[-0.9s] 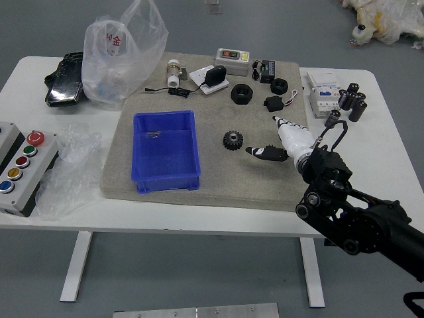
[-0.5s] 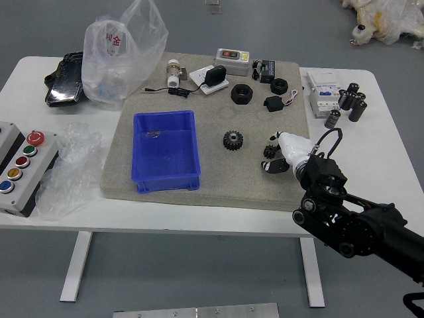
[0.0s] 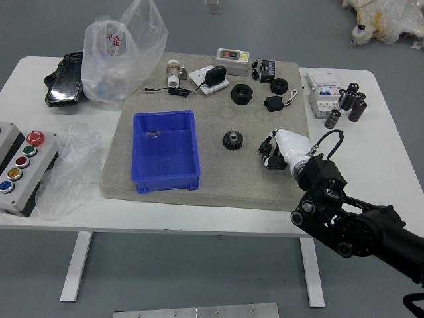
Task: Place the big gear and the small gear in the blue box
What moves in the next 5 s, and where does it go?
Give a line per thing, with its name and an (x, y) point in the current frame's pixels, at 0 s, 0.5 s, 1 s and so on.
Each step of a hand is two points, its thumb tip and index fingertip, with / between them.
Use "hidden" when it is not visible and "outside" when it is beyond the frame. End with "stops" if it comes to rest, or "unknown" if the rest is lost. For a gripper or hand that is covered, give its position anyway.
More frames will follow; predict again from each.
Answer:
small black gear: (265, 149) (216, 127) (188, 161) (168, 177) stops
big black gear: (233, 140) (233, 140) hidden (233, 140) (233, 140) (233, 140) (228, 137) (216, 115) (184, 109) (187, 146) (188, 132)
white and black robot hand: (264, 156)/(266, 141) (217, 135)/(216, 119) (186, 148)/(189, 110) (167, 137)/(185, 100) (199, 137)/(221, 101) (211, 153)/(228, 115) (222, 148)/(228, 120) (220, 127)/(218, 103) (188, 122)/(181, 90) (182, 150)/(172, 108) (213, 121)/(211, 80)

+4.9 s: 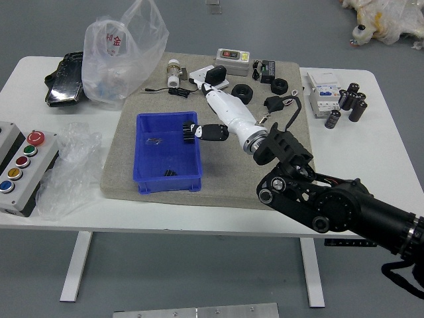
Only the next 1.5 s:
white and black robot hand: (191, 128)/(195, 81) (301, 93)/(275, 73) (388, 74)/(342, 79) (387, 112)/(358, 133)

